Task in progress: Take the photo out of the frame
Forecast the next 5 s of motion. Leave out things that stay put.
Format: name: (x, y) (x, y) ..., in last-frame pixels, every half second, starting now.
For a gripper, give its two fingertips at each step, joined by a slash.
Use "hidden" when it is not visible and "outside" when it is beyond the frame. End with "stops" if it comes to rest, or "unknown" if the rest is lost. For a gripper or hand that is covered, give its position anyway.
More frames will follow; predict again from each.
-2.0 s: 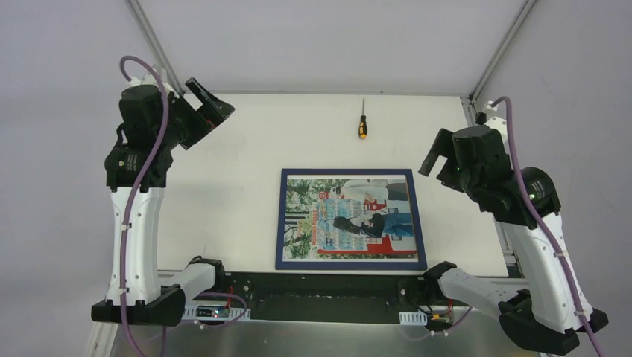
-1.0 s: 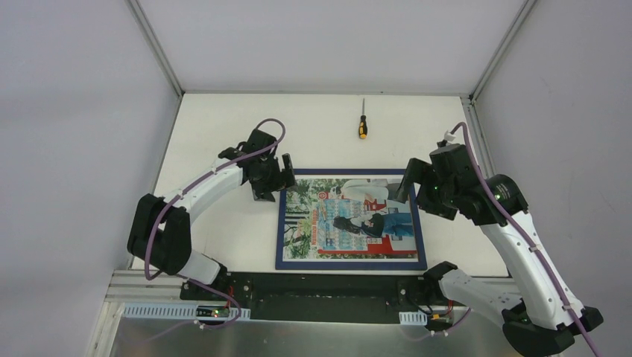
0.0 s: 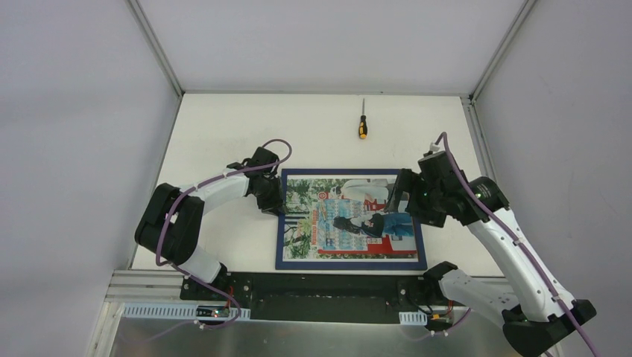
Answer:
blue wooden picture frame: (349, 217) (349, 214) (347, 209) (346, 208) (346, 208) (347, 206) (351, 199) (356, 190) (356, 183) (344, 177) (334, 153)
robot's left gripper: (281, 212)/(286, 211) (279, 208)/(284, 207) (278, 202)/(284, 201) (278, 204)/(284, 203) (277, 205)/(283, 204) (278, 204)/(284, 203) (282, 199)/(288, 197) (268, 185)/(291, 173) (239, 168)/(263, 152) (227, 158)/(251, 142) (224, 156)/(249, 140)
robot's right gripper: (386, 209)/(416, 219) (353, 235)/(383, 227) (322, 260)/(341, 233) (308, 261)/(323, 234) (305, 261)/(314, 237) (307, 251)/(313, 236) (314, 241)/(316, 236) (319, 229)/(320, 224) (325, 205)/(328, 198) (312, 164)/(317, 157) (316, 123)/(323, 119)

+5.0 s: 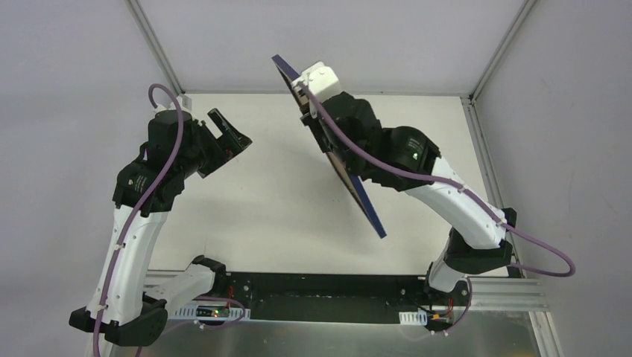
blue wooden picture frame: (333, 151) (312, 161) (336, 180) (347, 199) (349, 210) stops
black and yellow screwdriver: hidden (362, 121) hidden (362, 121) (362, 121) (362, 121) (362, 121) (362, 121) (359, 122) (345, 146) (328, 205)
robot's left gripper: (225, 156)/(249, 139) (228, 155)/(252, 138) (235, 163)/(258, 146) (246, 179)/(267, 161) (250, 191)/(270, 172) (254, 202)/(275, 184) (261, 215)/(282, 197) (261, 219)/(282, 201) (265, 209)/(286, 191) (269, 206)/(287, 184) (298, 206)/(312, 181)
robot's right gripper: (315, 120)/(322, 116) (343, 102)/(349, 104) (396, 152)/(400, 157) (417, 189)/(419, 195) (407, 218)/(421, 237) (386, 201)/(411, 217) (362, 125)/(384, 136) (358, 124)/(374, 129) (358, 124)/(365, 126) (343, 145)/(349, 149) (329, 231)/(335, 233)

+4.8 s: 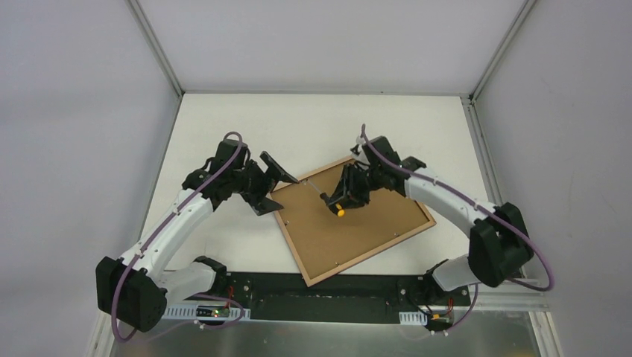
black and yellow screwdriver: (328, 200) (328, 211) (327, 212) (330, 205) (332, 197) (332, 190) (329, 198) (320, 209) (311, 214) stops
robot's left gripper: (282, 205)/(298, 181) (305, 207)/(318, 180) (322, 205)/(329, 192) (327, 195)/(328, 193) (326, 189)/(327, 187) (324, 183)/(324, 181) (321, 191)/(323, 174) (262, 211)/(279, 185) (241, 221)/(265, 201) stops
robot's right gripper: (328, 204)/(334, 207) (329, 223)/(335, 224) (325, 215)/(331, 216) (324, 208)/(346, 211) (328, 193)/(342, 200) (323, 186)/(334, 193) (326, 187)/(332, 190) (317, 211)/(325, 211) (303, 214)/(311, 213) (300, 215)/(309, 213) (300, 218)/(308, 216)

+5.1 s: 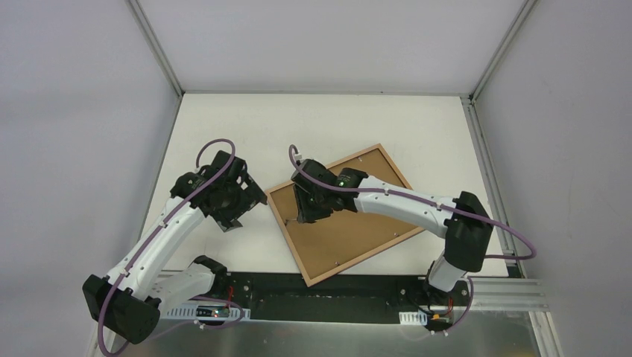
black and yellow screwdriver: (306, 217) (303, 221) (304, 226) (300, 216) (297, 213) (296, 216) (296, 219) (300, 222) (305, 224) (314, 218) (322, 212)
robot's left gripper: (240, 223)/(264, 202) (240, 223)/(265, 203) (241, 225)/(265, 205) (244, 226)/(266, 209) (260, 210)/(276, 198) (266, 210)/(276, 203) (269, 210)/(276, 204) (271, 209)/(277, 205) (273, 209)/(277, 206) (273, 209)/(277, 206) (263, 204)/(285, 190)
robot's right gripper: (301, 221)/(309, 218) (295, 223)/(303, 221) (301, 231)/(309, 229) (292, 210)/(301, 210) (291, 215)/(300, 215) (292, 220)/(301, 219) (291, 223)/(300, 222) (295, 226)/(304, 224) (301, 229)/(310, 227) (318, 227)/(327, 226) (310, 220)/(318, 219)

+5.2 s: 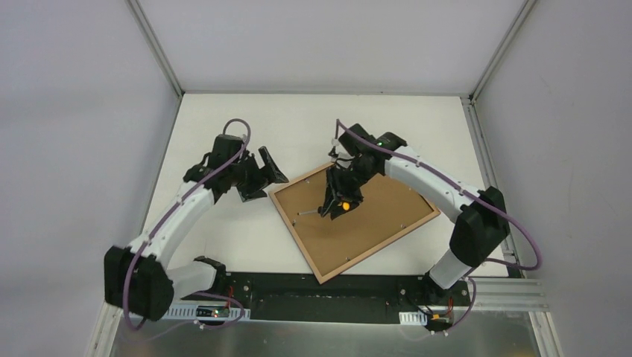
black and yellow screwdriver: (326, 210) (317, 219) (301, 230) (294, 225) (289, 214) (289, 211) (291, 212) (326, 199) (319, 198) (306, 199) (299, 200)
robot's left gripper: (266, 193)/(287, 180) (301, 207)/(317, 216) (313, 227)/(319, 234) (310, 228)/(312, 230) (303, 210)/(306, 212) (305, 207)/(308, 208) (306, 206)/(308, 207) (275, 206)/(299, 195) (259, 212)/(281, 195) (271, 206)/(282, 197) (276, 206)/(280, 203)
robot's right gripper: (323, 216)/(330, 218) (324, 225)/(328, 229) (318, 231)/(322, 234) (306, 216)/(317, 226) (296, 179)/(306, 198) (292, 193)/(301, 201) (295, 192)/(299, 195) (331, 185)/(338, 188) (325, 189)/(333, 190) (306, 182)/(315, 183) (293, 187)/(302, 187)

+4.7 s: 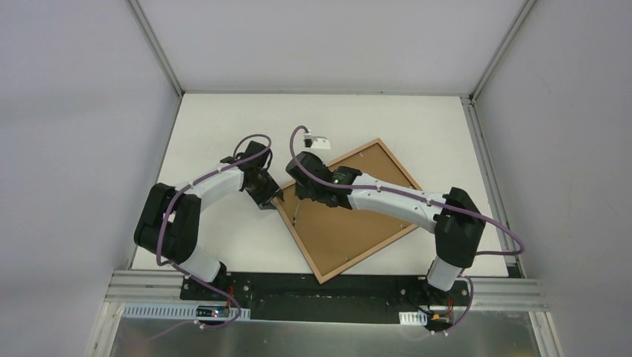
blue wooden picture frame: (353, 204) (353, 204) (353, 204) (353, 204) (353, 204) (353, 204) (353, 204) (353, 204) (353, 204) (356, 202) (348, 191)
black and yellow screwdriver: (300, 199) (297, 201) (294, 202) (293, 205) (292, 210) (294, 214) (309, 216) (332, 223) (355, 231) (354, 241) (353, 234)
robot's left gripper: (275, 206)/(282, 200) (276, 206)/(280, 203) (274, 207)/(277, 204) (274, 207)/(277, 205) (273, 207)/(277, 205) (273, 206)/(276, 204) (273, 206)/(278, 204) (274, 214)/(292, 201) (289, 246)/(307, 235) (298, 238)/(301, 236) (289, 226)/(292, 224)
robot's right gripper: (298, 185)/(307, 186) (293, 188)/(302, 188) (289, 193)/(298, 191) (286, 196)/(295, 193) (284, 205)/(291, 201) (287, 213)/(294, 207) (305, 207)/(313, 203) (344, 225)/(353, 222) (354, 229)/(363, 227) (349, 242)/(357, 238) (348, 232)/(356, 227)

